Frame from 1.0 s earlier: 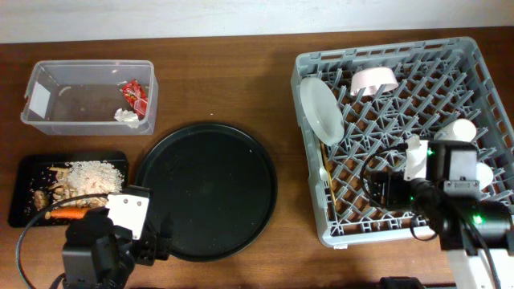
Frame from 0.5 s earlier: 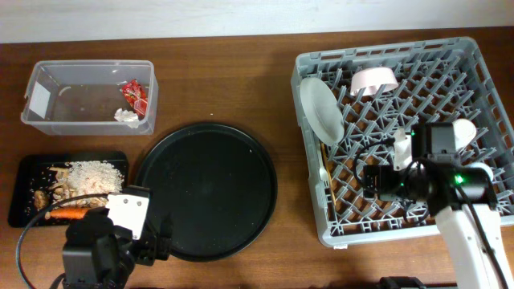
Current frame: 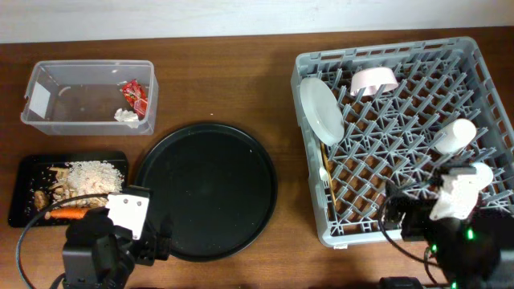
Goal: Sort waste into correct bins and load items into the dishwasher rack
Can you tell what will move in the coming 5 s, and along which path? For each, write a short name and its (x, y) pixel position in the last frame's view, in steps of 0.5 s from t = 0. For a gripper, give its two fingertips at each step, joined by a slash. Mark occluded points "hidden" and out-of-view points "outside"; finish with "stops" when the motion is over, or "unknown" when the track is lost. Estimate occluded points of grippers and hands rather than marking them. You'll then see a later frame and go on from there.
robot's left gripper: (117, 205)/(167, 213) (117, 205)/(167, 213) (117, 205)/(167, 213) (117, 205)/(167, 213) (117, 205)/(167, 213) (113, 205)/(164, 213) (127, 181)/(173, 182) (134, 183)/(178, 184) stops
robot's right gripper: (387, 182)/(438, 180) (362, 174)/(407, 168) (359, 172)/(403, 167) (355, 178)/(398, 172) stops

